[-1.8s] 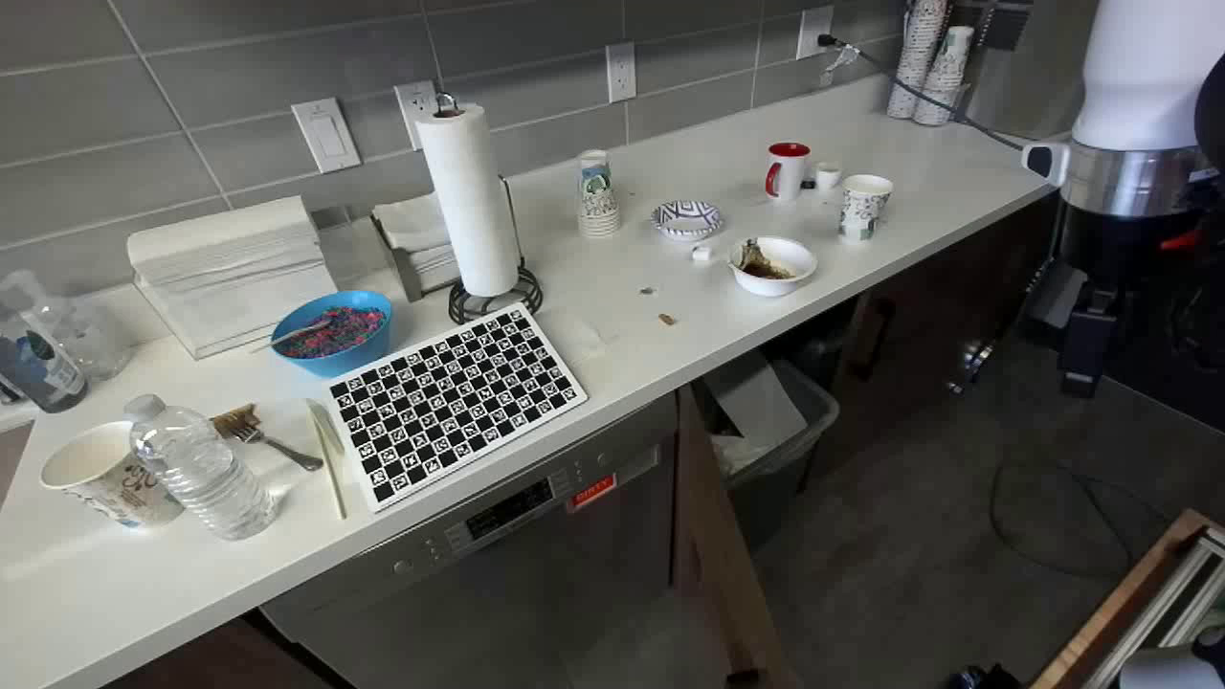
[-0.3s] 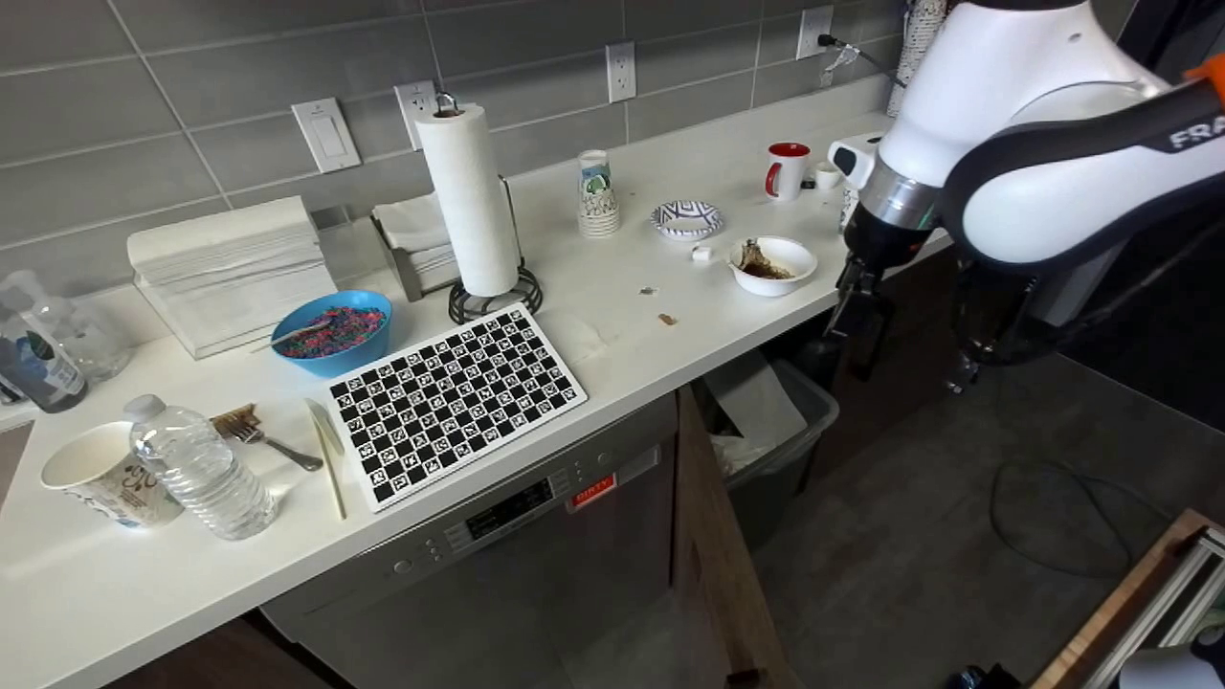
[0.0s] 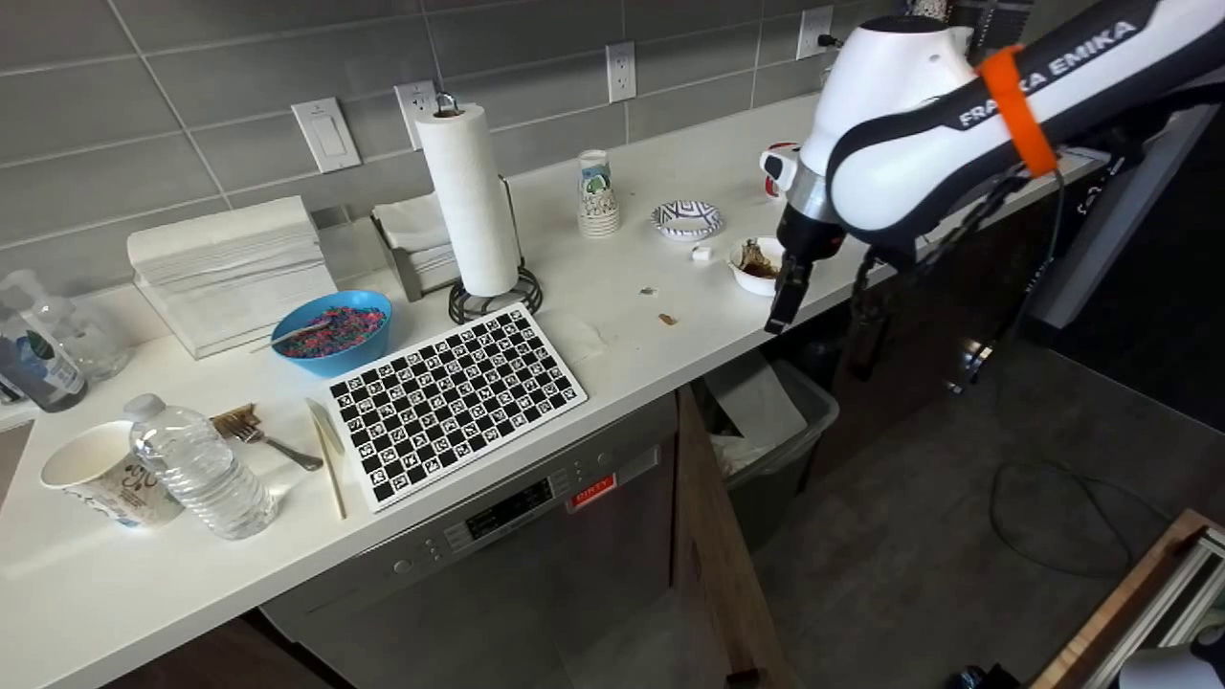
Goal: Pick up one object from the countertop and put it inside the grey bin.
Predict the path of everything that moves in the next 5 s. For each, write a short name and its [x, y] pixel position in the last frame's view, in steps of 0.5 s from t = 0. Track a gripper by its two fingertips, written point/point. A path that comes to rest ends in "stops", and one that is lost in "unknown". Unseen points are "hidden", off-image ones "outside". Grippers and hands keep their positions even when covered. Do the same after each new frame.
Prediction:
gripper: [781, 288]/[774, 329] [703, 302]/[697, 338] [678, 307]/[671, 341] [684, 301]/[659, 334] [683, 301]/[649, 328] [679, 304]/[650, 323] [663, 313]/[656, 317] [660, 316]/[659, 316] [667, 304]/[654, 313] [685, 304]/[652, 324] [675, 314]/[663, 321]

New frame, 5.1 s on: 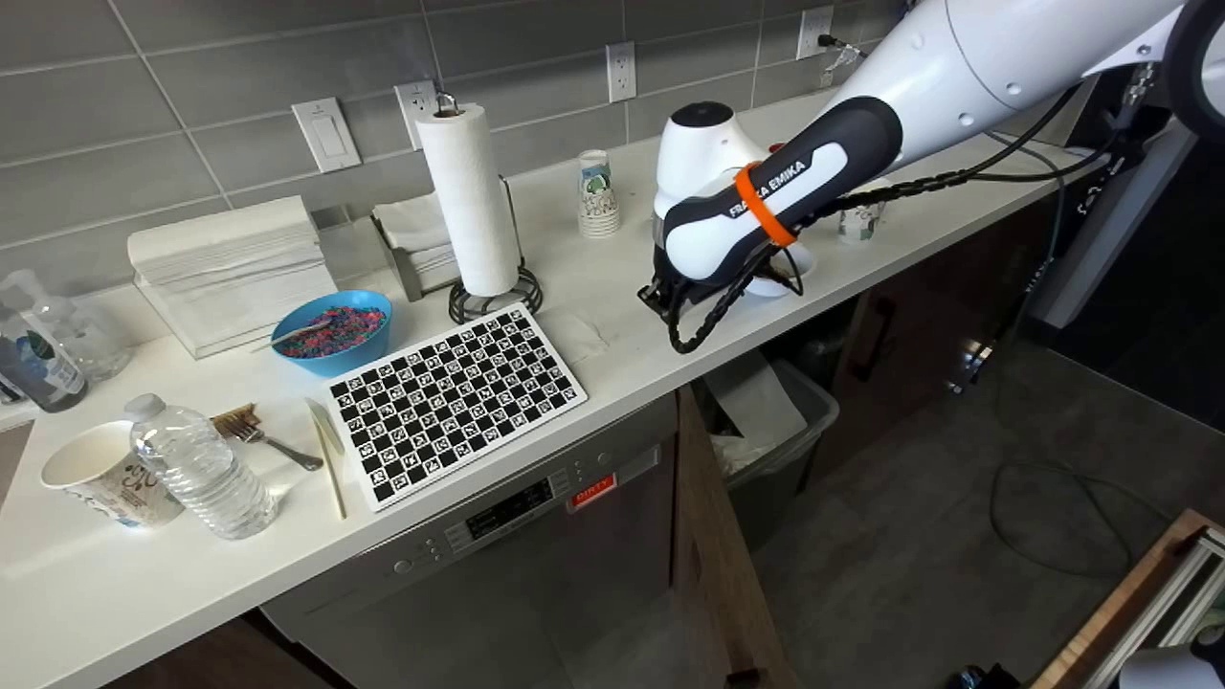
small brown wrapper: [670, 320] [689, 330] [704, 341] stops
gripper: [672, 316]/[665, 320] [676, 319]/[675, 320] [716, 323]/[716, 324] [763, 328]/[749, 337] [757, 324]/[720, 346] [734, 324]/[700, 348] [708, 331]/[693, 342] [698, 337]/[692, 342] [697, 336]/[692, 340] [709, 325]/[685, 344] [714, 322]/[684, 345]

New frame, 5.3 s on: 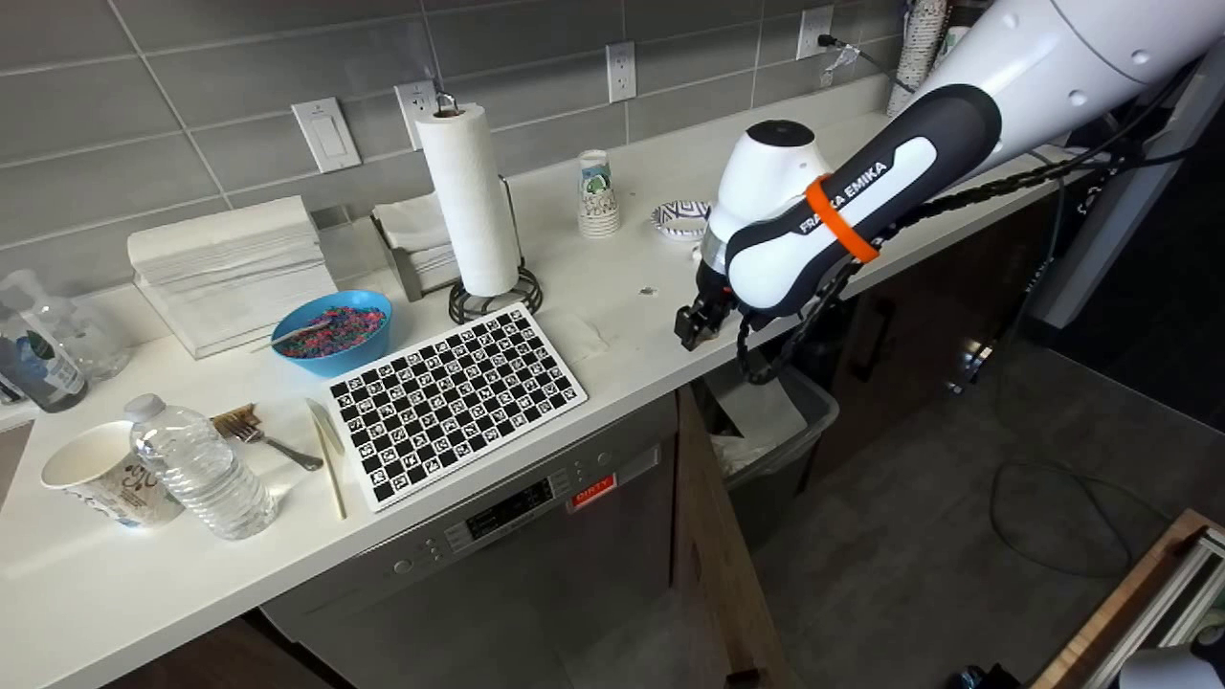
small brown wrapper: [704, 337] [700, 339] [698, 335] [696, 328] [693, 323] [744, 365] [783, 394] [819, 420] [828, 433] [824, 440] [820, 447]
gripper: [710, 329]/[687, 346] [693, 340]/[691, 342] [692, 340]/[692, 341] [688, 324]/[688, 325] [685, 325]/[685, 326] [730, 363]/[729, 363] [819, 426]/[819, 426] [832, 437]/[832, 437] [826, 429]/[826, 429] [820, 433]/[819, 433] [818, 451]/[817, 452]

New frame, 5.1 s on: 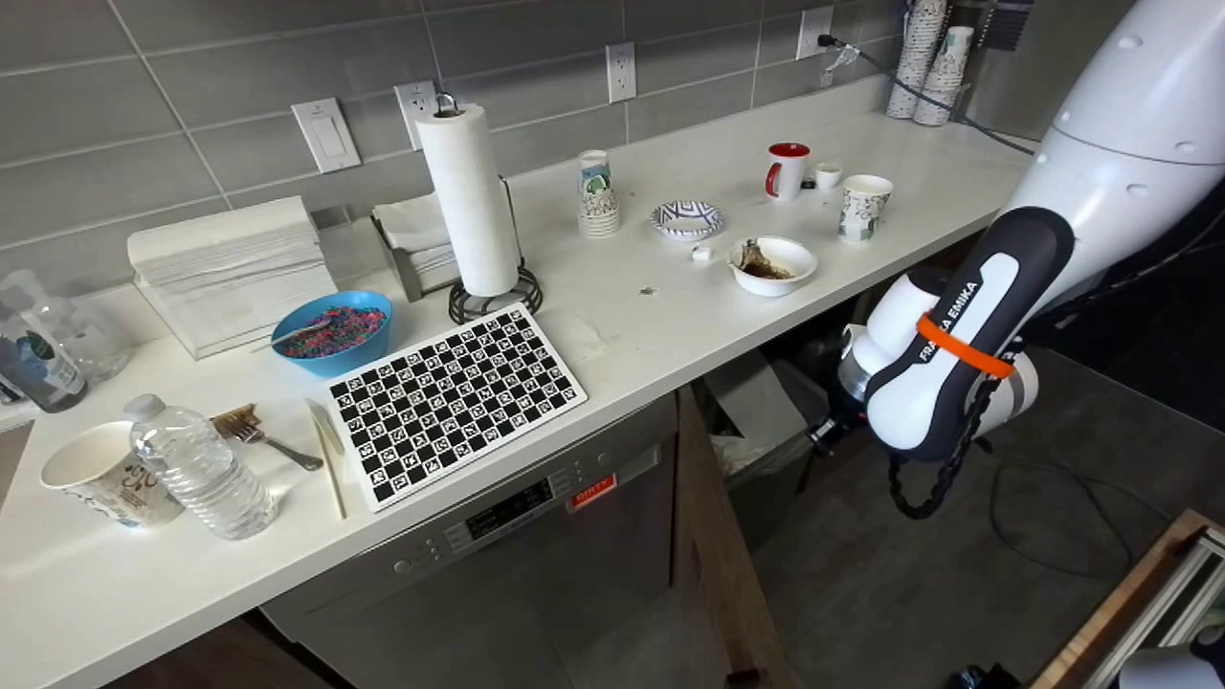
small brown wrapper: [819, 448] [804, 447] [781, 438] [764, 431] [749, 424] [743, 421] hidden hidden hidden hidden hidden
gripper: [817, 453]/[817, 453] [807, 453]/[806, 453] [781, 443]/[780, 444] [758, 434]/[758, 434] [750, 429]/[749, 429] [751, 426]/[737, 430] [768, 426]/[735, 437] [822, 457]/[787, 475] [866, 456]/[829, 483] [895, 425]/[849, 454] [900, 376]/[851, 406]

